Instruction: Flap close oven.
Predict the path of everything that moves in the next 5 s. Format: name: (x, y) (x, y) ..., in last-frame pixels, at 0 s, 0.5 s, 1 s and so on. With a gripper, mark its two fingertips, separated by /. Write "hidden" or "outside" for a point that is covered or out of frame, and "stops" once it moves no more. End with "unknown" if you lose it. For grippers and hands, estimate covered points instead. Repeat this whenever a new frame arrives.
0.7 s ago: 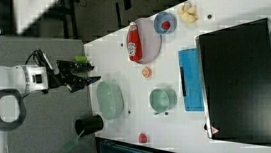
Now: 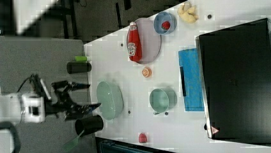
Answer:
blue oven door with black handle: (192, 80) (192, 80) (192, 80) (192, 80) (192, 80) (192, 80) (192, 80) (193, 81) (194, 81) (198, 82) (199, 82)
black robot gripper: (90, 86)/(101, 104) (127, 77)/(136, 89) (158, 70)/(167, 75) (168, 68)/(178, 68) (174, 65)/(184, 63) (179, 62)/(189, 58) (179, 60)/(190, 58) (180, 57)/(190, 55) (180, 54)/(190, 52) (188, 53)/(195, 50) (152, 58)/(160, 60)

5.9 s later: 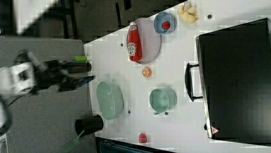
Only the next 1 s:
black robot gripper: (87, 65)/(95, 77) (93, 69)/(101, 85) (98, 74)/(107, 93)

